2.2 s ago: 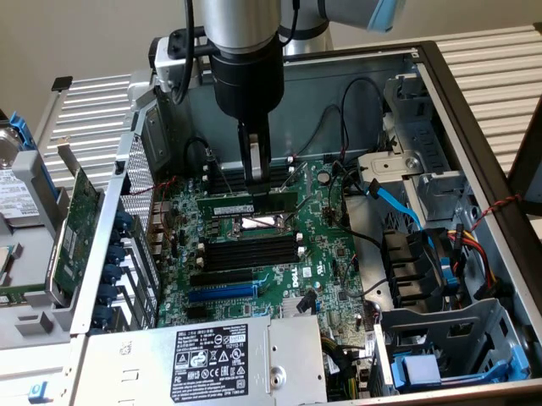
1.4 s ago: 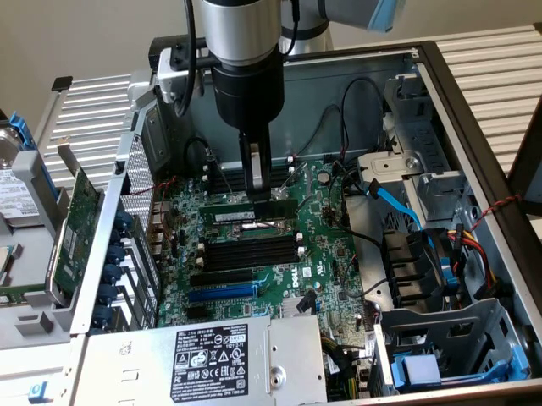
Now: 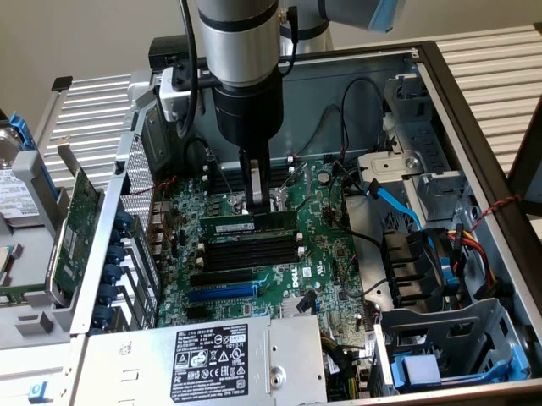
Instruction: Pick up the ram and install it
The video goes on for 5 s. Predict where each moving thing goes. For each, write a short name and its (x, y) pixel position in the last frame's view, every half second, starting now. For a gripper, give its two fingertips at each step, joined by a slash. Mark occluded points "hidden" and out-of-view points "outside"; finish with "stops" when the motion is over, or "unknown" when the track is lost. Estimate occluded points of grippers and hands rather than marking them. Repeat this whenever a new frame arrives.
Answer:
green RAM stick: (249, 224) (249, 224) (249, 224) (249, 224) (249, 227) (249, 230) (250, 233) (250, 236) stops
black robot gripper: (262, 228)/(261, 225) (262, 228)/(261, 225) (262, 228)/(261, 225) (262, 228)/(261, 225) (262, 231)/(261, 228) (263, 234)/(262, 231) (263, 238)/(262, 234) (263, 240)/(263, 237) stops

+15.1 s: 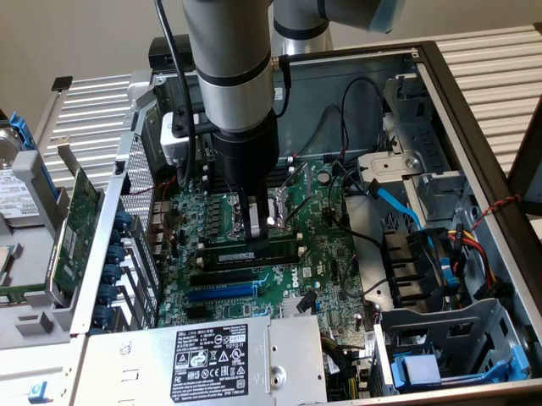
black robot gripper: (261, 256)/(260, 253) (260, 257)/(259, 247) (259, 254)/(257, 242) (257, 250)/(255, 237) (254, 249)/(253, 236) (253, 249)/(252, 236) (252, 249)/(250, 236) (250, 248)/(248, 236) (248, 244)/(247, 238) stops

